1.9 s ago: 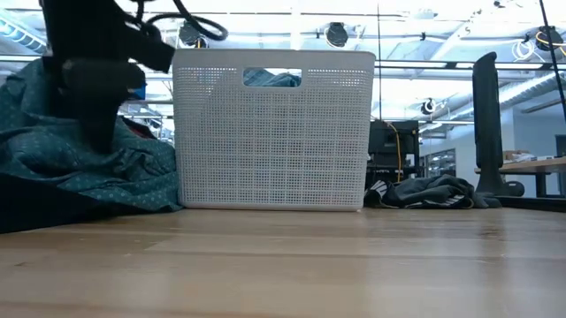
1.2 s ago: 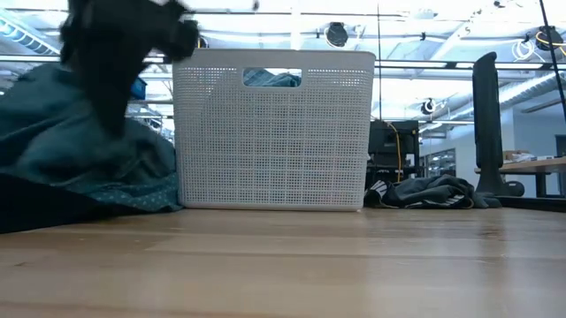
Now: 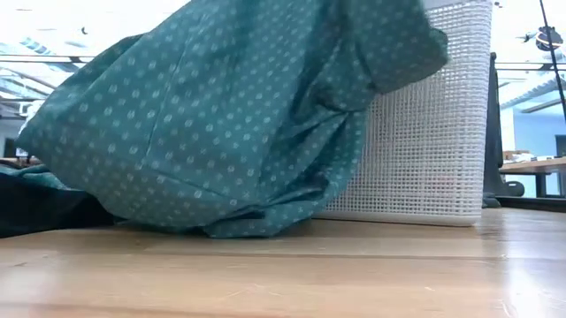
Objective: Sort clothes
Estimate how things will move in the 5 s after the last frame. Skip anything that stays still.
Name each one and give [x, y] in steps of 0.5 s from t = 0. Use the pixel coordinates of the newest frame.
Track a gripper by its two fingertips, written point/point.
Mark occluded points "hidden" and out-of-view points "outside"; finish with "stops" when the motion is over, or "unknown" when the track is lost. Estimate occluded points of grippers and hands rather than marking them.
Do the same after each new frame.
green patterned shirt: [234, 110] [177, 102] [129, 91] [119, 83] [122, 79] [128, 79] [118, 98] [111, 137] [115, 137] [118, 133] [128, 118]
white mesh laundry basket: [343, 110] [343, 110] [343, 110] [329, 110] [304, 112] [267, 117] [267, 117] [267, 117] [262, 119] [248, 125] [249, 125]
right gripper: outside outside [524, 95]/[531, 99] [478, 107]/[483, 109] [424, 113]/[427, 115] [376, 109]/[378, 112] [408, 66]/[412, 70] outside [360, 44]/[365, 50] [363, 64]/[369, 70] outside

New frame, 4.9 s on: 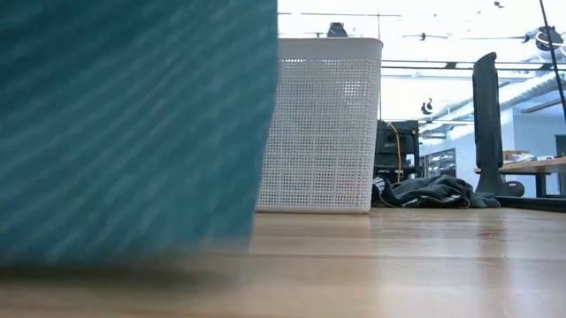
green patterned shirt: [124, 119] [143, 114] [161, 109] [212, 109] [309, 116] [407, 124] [469, 102] [354, 115] [281, 117] [225, 119] [231, 119]

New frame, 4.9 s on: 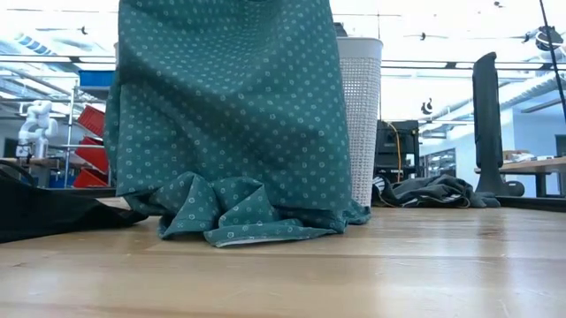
green patterned shirt: [232, 119] [228, 120] [223, 121] [219, 122] [302, 123] [385, 119] [386, 120] [343, 136] [300, 153] [283, 159] [283, 159]

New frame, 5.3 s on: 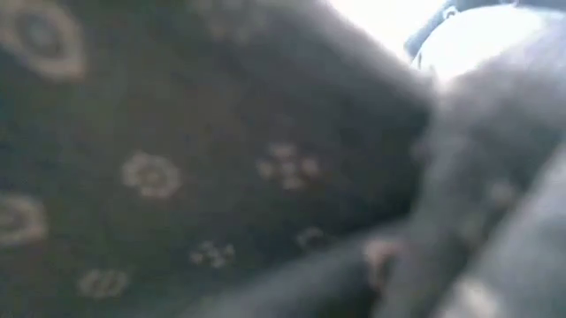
green patterned shirt: [283, 159] [301, 168] [318, 177] [336, 185] [322, 186] [301, 181] stops
right gripper: outside outside outside outside [381, 69]/[397, 72] [358, 48]/[392, 57] [371, 40]/[416, 49] outside outside outside outside

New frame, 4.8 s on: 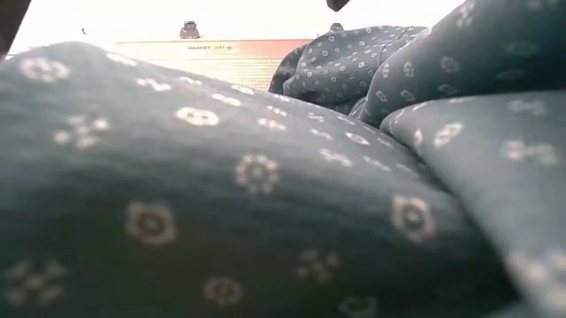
green patterned shirt: [301, 181] [301, 181] [301, 183] [301, 188] [301, 193] [317, 210] [331, 209] [343, 141] [356, 63] [287, 20] [267, 37]
right gripper: outside outside outside outside [111, 128]/[265, 119] [146, 194]/[270, 168] [172, 195]/[241, 177] outside outside outside outside

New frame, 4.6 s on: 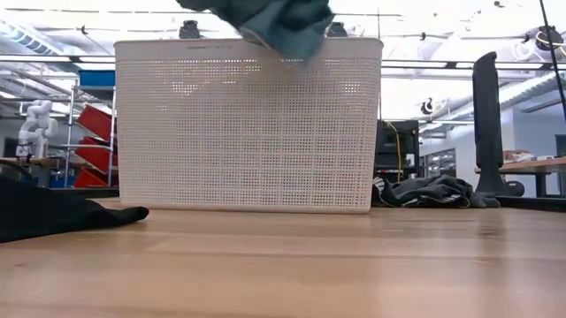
green patterned shirt: [270, 13] [267, 43] [263, 73] [261, 97] stops
right gripper: outside outside outside [227, 66]/[239, 66] [235, 66]/[246, 66] [243, 66]/[253, 66] outside outside [456, 71]/[482, 87] [475, 129]/[489, 134] [461, 171]/[476, 170]

